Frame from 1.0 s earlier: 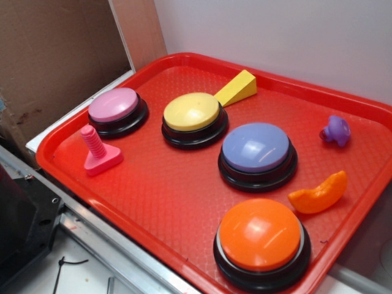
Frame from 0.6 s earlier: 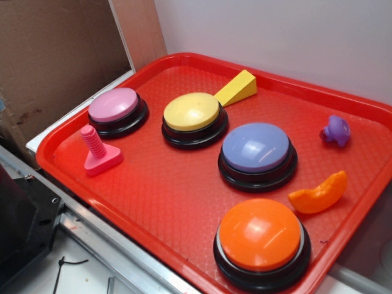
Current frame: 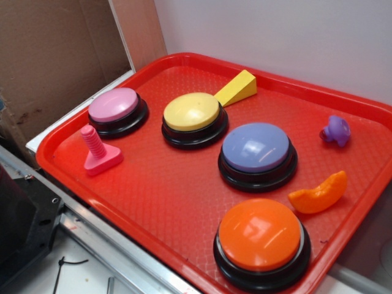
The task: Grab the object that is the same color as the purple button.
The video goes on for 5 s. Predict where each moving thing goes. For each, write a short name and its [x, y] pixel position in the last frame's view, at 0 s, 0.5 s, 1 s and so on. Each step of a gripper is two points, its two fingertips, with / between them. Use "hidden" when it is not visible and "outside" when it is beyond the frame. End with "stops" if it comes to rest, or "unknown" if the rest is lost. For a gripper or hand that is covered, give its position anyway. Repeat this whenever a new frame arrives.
small purple toy: [336, 130] [336, 130] [336, 130] [336, 130] [336, 130] [336, 130] [336, 130] [336, 130] [335, 130] [303, 72] [273, 14]
robot's right gripper: outside outside outside/[254, 13] [324, 32]/[333, 65] [326, 73]/[334, 101] [327, 108]/[323, 129] [333, 119]/[323, 140] [343, 125]/[329, 146] [348, 128]/[334, 142] [334, 101]/[326, 118] outside

